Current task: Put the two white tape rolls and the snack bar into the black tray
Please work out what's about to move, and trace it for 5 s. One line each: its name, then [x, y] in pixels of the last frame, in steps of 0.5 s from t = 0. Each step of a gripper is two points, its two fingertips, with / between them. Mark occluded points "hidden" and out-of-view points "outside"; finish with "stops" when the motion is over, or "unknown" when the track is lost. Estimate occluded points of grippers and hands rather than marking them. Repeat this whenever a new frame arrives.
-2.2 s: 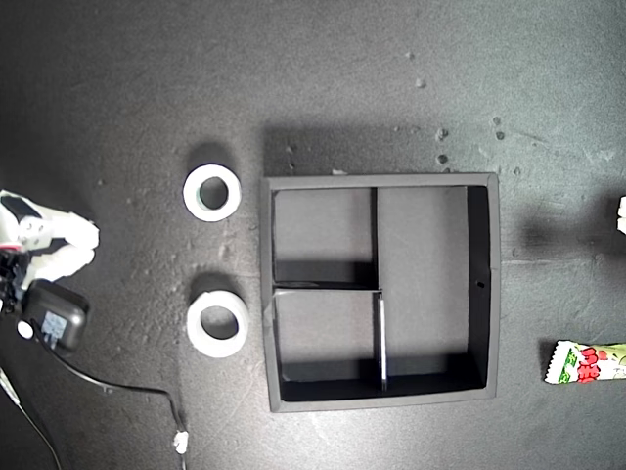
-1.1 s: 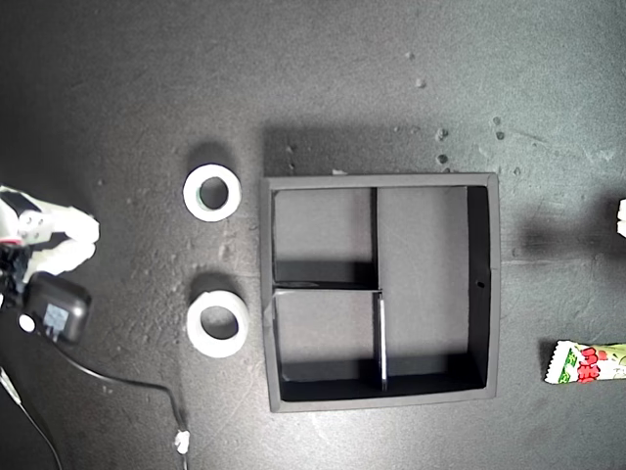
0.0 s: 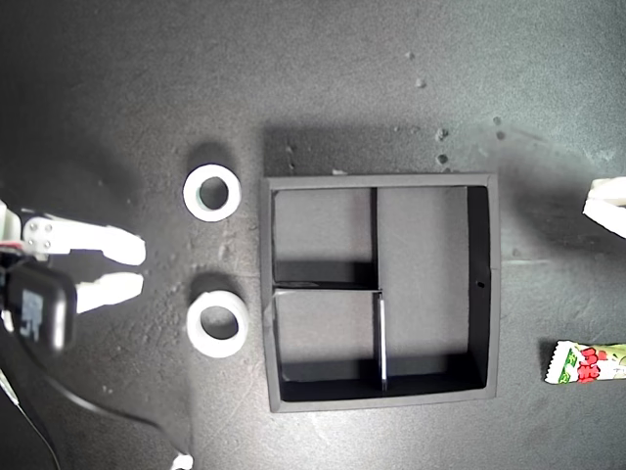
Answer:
small white tape roll: [212, 193] [212, 193] [213, 191] [215, 198] [215, 201] [209, 202] [198, 194] [203, 183] [227, 199] [249, 230] [276, 241]
green wrapped snack bar: [593, 362] [593, 362] [593, 362] [593, 362] [593, 362] [593, 362] [593, 362] [593, 362] [594, 360] [597, 357] [596, 348]
robot's left gripper: [133, 267]/[134, 261] [161, 259]/[169, 228] [188, 226]/[203, 192] [191, 229]/[205, 196] [194, 242]/[208, 212] [191, 242]/[205, 212] [193, 206]/[194, 203] [194, 204]/[195, 200] [223, 234]/[225, 230] [237, 244]/[239, 240] [255, 263]/[257, 259]
robot's right gripper: [576, 206]/[576, 206] [589, 234]/[589, 233] [605, 265]/[605, 265] [602, 263]/[602, 263] [601, 267]/[601, 267] [601, 264]/[601, 264] outside outside [623, 386]/[621, 340] [620, 381]/[619, 372] [594, 349]/[593, 343]

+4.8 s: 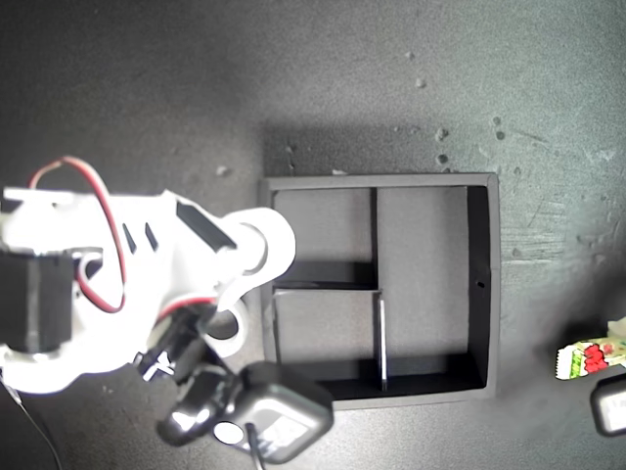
small white tape roll: [256, 245] [305, 234] [317, 231] [324, 233] [329, 262] [329, 319] [325, 337] [327, 342] [344, 346] [361, 350] [361, 350]
green wrapped snack bar: [600, 355] [591, 336] [506, 327] [479, 308] [475, 298] [463, 285] [462, 278] [463, 270] [463, 264] [450, 274] [450, 274]
black divided tray: [381, 291] [381, 291] [381, 291] [379, 290] [379, 290] [379, 290] [379, 290] [379, 290] [382, 292] [394, 295] [394, 295]
robot's left gripper: [244, 263]/[246, 260] [284, 262]/[285, 259] [288, 247]/[290, 244] [298, 236]/[299, 233] [309, 294]/[311, 291] [306, 349]/[308, 346] [297, 374]/[306, 360] [295, 380]/[315, 354] [278, 360]/[300, 329] [181, 281]/[190, 243] [179, 321]/[188, 287]
robot's right gripper: [615, 358]/[614, 352] [573, 371]/[570, 370] [457, 364]/[452, 365] [446, 349]/[441, 349] [442, 335]/[438, 334] [429, 318]/[424, 317] [427, 310]/[423, 309] [431, 303]/[426, 302] [446, 295]/[425, 289] [458, 305]/[420, 297] [513, 373]/[500, 366]

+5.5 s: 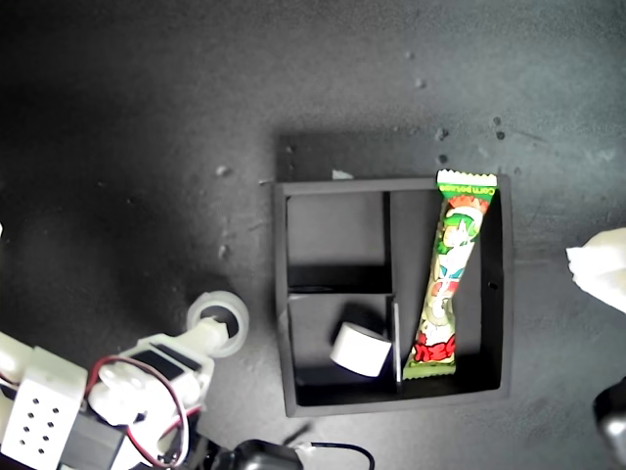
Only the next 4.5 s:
large white tape roll: [218, 323] [213, 310] [223, 296] [326, 238] [329, 227] [329, 222] stops
robot's left gripper: [201, 377]/[212, 348] [203, 341]/[206, 328] [213, 320]/[215, 317] [308, 263]/[309, 260] [310, 248]/[316, 238] [280, 287]/[293, 263] [126, 220]/[126, 220] [94, 212]/[94, 212] [83, 210]/[83, 210] [74, 219]/[75, 219]
robot's right gripper: [569, 281]/[569, 280] [593, 347]/[593, 346] outside [620, 300]/[620, 299] [602, 312]/[602, 311] [591, 292]/[591, 292] [587, 261]/[587, 261] [601, 243]/[601, 242] [608, 234]/[608, 233] [617, 226]/[617, 226]

